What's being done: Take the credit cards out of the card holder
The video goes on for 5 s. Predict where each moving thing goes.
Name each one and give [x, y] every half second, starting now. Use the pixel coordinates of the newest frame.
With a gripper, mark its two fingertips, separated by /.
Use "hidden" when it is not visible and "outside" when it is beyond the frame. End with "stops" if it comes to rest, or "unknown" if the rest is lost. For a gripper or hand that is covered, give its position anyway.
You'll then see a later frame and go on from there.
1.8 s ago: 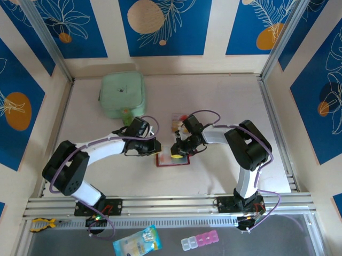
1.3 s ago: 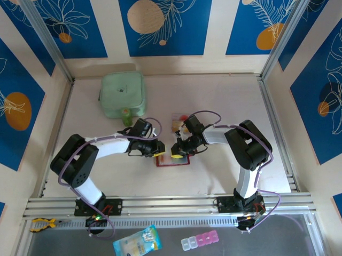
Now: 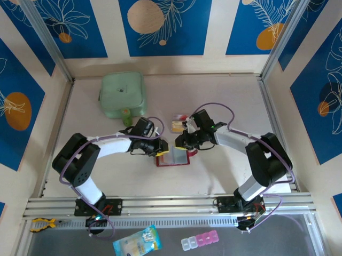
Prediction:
robot's left gripper: [166, 151]/[170, 149] [174, 147]/[179, 145] [180, 148]/[186, 146] [183, 151]/[188, 149] [183, 148]/[187, 146] [168, 147]/[172, 146] [161, 152]/[162, 152] [160, 153]/[160, 153] stops
robot's right gripper: [178, 141]/[180, 141] [190, 138]/[192, 139] [197, 137]/[200, 138] [199, 139]/[202, 140] [197, 140]/[200, 141] [186, 145]/[189, 146] [178, 146]/[180, 146] [174, 145]/[177, 146] stops

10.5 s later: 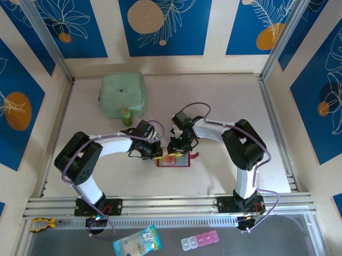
white card with red circle: [168, 156] [168, 156] [169, 155] [177, 152] [178, 147] [180, 139] [181, 125] [181, 116] stops
robot's left gripper: [163, 155]/[163, 155] [163, 155]/[163, 155] [163, 155]/[163, 155] [163, 155]/[163, 155] [163, 155]/[163, 155] [162, 155]/[163, 155] [162, 153]/[162, 152] [159, 152]/[159, 152] [158, 150]/[159, 150] [150, 146]/[154, 145] [119, 135]/[136, 131]
robot's right gripper: [173, 150]/[177, 150] [173, 148]/[176, 148] [175, 149]/[175, 149] [184, 146]/[184, 146] [184, 146]/[184, 146] [190, 132]/[190, 132] [192, 120]/[192, 119] [190, 106]/[190, 106] [191, 108]/[191, 107] [195, 109]/[197, 105] [205, 119]/[220, 109]

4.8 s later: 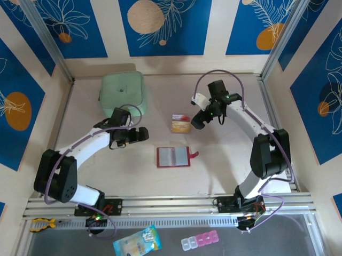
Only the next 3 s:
robot's left gripper: [129, 139]/[145, 134] [96, 132]/[116, 128] [86, 131]/[105, 126] [93, 122]/[111, 119] [96, 124]/[114, 122] [101, 120]/[119, 120] [102, 119]/[120, 120]
robot's right gripper: [200, 118]/[212, 105] [218, 121]/[235, 119] [221, 114]/[238, 115] stops

